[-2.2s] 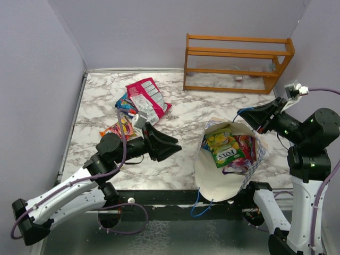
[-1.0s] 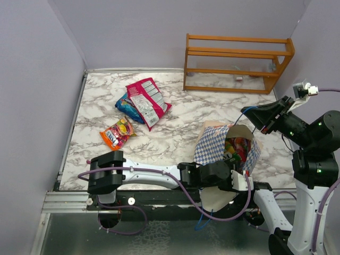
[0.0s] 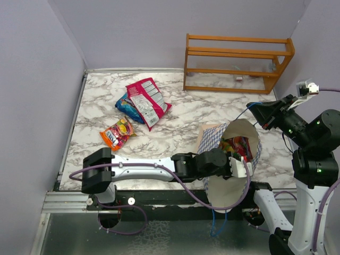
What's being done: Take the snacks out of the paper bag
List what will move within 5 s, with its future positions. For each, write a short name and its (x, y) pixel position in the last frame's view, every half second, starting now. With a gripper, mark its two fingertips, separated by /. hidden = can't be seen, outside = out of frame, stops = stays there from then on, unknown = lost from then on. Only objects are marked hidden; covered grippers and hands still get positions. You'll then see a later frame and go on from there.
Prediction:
checkered paper bag: (229, 163) (231, 160) (230, 160) (230, 160) (228, 158) (237, 146) (249, 132) (244, 131) (240, 133) (239, 135) (238, 137)
purple snack packet with white label: hidden hidden hidden hidden hidden (244, 141) (245, 122) (189, 131) (156, 122) (129, 112) (131, 117)
green Fox's candy packet: (228, 150) (225, 147) (225, 148) (225, 148) (224, 147) (225, 147) (243, 136) (244, 124) (243, 125) stops
small red snack packet: (242, 150) (243, 149) (244, 150) (244, 149) (242, 147) (237, 162) (254, 142) (257, 136) (254, 138) (252, 139) (251, 140)
purple Fox's berries packet: (239, 149) (240, 148) (241, 149) (241, 148) (239, 147) hidden (257, 131) hidden hidden hidden hidden
left gripper: (232, 152)/(239, 156) (232, 152)/(237, 159) (237, 156)/(245, 163) (239, 156)/(246, 162) (238, 155)/(244, 160) (236, 142)/(238, 146) (240, 124)/(241, 128) (183, 130)/(185, 134) (150, 120)/(153, 123) (122, 108)/(124, 112) (98, 105)/(126, 106)
right gripper: (246, 104)/(248, 107) (248, 102)/(249, 105) (248, 102)/(249, 104) (248, 101)/(249, 104) (249, 100)/(250, 103) (263, 86)/(264, 89) (277, 70)/(278, 73) (248, 103)/(249, 106) (243, 109)/(244, 112) (244, 107)/(245, 109) (245, 106)/(246, 108)

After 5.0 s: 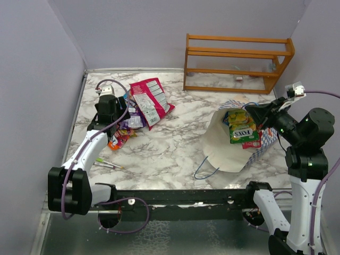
checkered paper bag: (238, 137) (238, 137) (237, 133) (232, 139) (232, 142) (230, 143) (230, 148) (230, 148) (234, 143) (230, 144) (233, 148)
green Fox's candy packet: (243, 126) (243, 126) (240, 129) (237, 132) (235, 135) (235, 136) (233, 142) (233, 144) hidden (228, 136) (227, 136)
small red snack packet: (251, 140) (251, 140) (251, 142) (249, 143) (247, 146) (247, 146) (244, 150) (243, 151) hidden (241, 150) (236, 156)
blue M&M's packet: (231, 122) (231, 122) (230, 123) hidden hidden hidden (223, 135) (222, 136) hidden hidden (223, 136)
left gripper: (98, 105)/(126, 106) (118, 98)/(135, 109) (175, 122)/(189, 133) (170, 123)/(185, 133) (174, 136)/(189, 146) (206, 150)/(220, 163) (222, 147)/(235, 159) (229, 144)/(241, 157) (233, 135)/(243, 148) (231, 138)/(235, 143) (225, 136)/(227, 140)
right gripper: (245, 106)/(246, 108) (244, 106)/(245, 108) (229, 124)/(230, 126) (228, 128)/(229, 131) (224, 139)/(225, 142) (226, 135)/(227, 138) (228, 132)/(229, 135) (229, 130)/(230, 133) (229, 128)/(231, 131) (233, 126)/(234, 128) (237, 121)/(239, 124)

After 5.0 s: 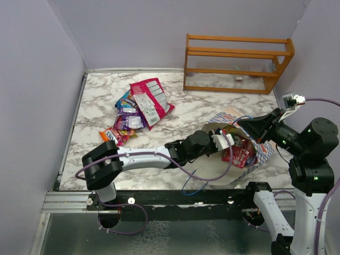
green Fox's candy packet: (227, 136) (223, 148) (164, 112) (144, 102) (120, 101) (115, 110) (99, 115) stops
left gripper: (225, 136)/(227, 140) (213, 153)/(214, 156) (152, 124)/(156, 127) (141, 108)/(144, 110) (124, 99)/(126, 101) (122, 105)/(124, 108) (124, 96)/(146, 104) (168, 122)/(178, 133) (207, 158)/(210, 174) (225, 157)/(228, 171) (235, 156)/(239, 169)
right gripper: (237, 121)/(239, 124) (241, 116)/(242, 119) (242, 116)/(243, 118) (242, 116)/(243, 118) (243, 115)/(244, 118) (243, 115)/(244, 118) (243, 115)/(244, 118) (242, 116)/(243, 119) (235, 123)/(236, 126) (234, 126)/(235, 129) (234, 126)/(235, 129)

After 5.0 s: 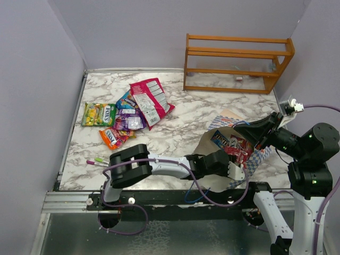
checkered paper bag: (232, 151) (232, 154) (233, 153) (233, 151) (231, 156) (231, 155) (235, 147) (235, 146) (235, 146) (234, 143) (234, 147)
small red snack packet: (236, 157) (236, 159) (235, 160) (235, 158) (232, 161) (232, 161) (235, 157) (232, 152) (234, 150) (236, 146) (232, 146)
left gripper: (235, 156)/(239, 169) (231, 148)/(236, 164) (233, 139)/(240, 167) (235, 147)/(238, 162) (230, 145)/(235, 157) (230, 137)/(240, 161) (234, 137)/(244, 156) (233, 137)/(240, 151) (230, 132)/(238, 155) (232, 130)/(241, 151) (233, 141)/(235, 146)
right gripper: (234, 126)/(235, 129) (234, 126)/(235, 129) (234, 126)/(235, 129) (234, 125)/(235, 128) (235, 125)/(236, 128) (236, 124)/(237, 127) (237, 123)/(239, 126) (242, 120)/(243, 123) (241, 121)/(242, 123) (239, 123)/(240, 126) (239, 123)/(240, 126)

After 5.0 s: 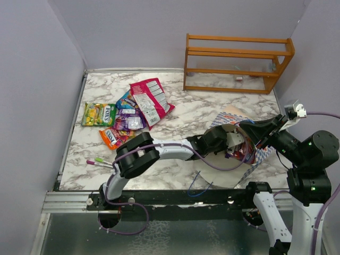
small red snack packet: (232, 146) (219, 165) (170, 138) hidden hidden hidden hidden (112, 120) stops
left gripper: (233, 141)/(235, 146) (218, 163)/(218, 167) (167, 140)/(169, 143) (146, 130)/(150, 132) (119, 106)/(123, 107) (107, 106)/(112, 107) (95, 99)/(121, 104) (125, 96)/(147, 97) (158, 120)/(172, 130) (190, 138)/(207, 149) (216, 153)/(238, 165)

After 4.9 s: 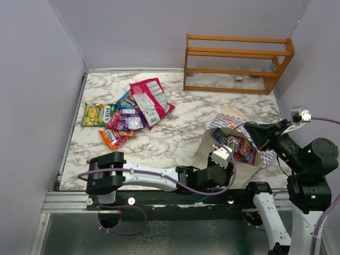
purple Fox's berries packet: (241, 150) (241, 150) (241, 150) (241, 151) (239, 148) (235, 147) (229, 155) (224, 163) (195, 133) (151, 121) (122, 111)
blue M&M's packet: (223, 139) (223, 139) (222, 139) (222, 140) (222, 139) (218, 138) hidden hidden (216, 146) stops
left gripper: (214, 151)/(233, 163) (217, 147)/(239, 156) (218, 136)/(242, 144) (217, 134)/(243, 141) (220, 133)/(242, 140) (225, 137)/(232, 141) (219, 145)/(223, 149) (212, 153)/(215, 157) (182, 133)/(185, 136) (144, 124)/(148, 125) (119, 113)/(123, 114)

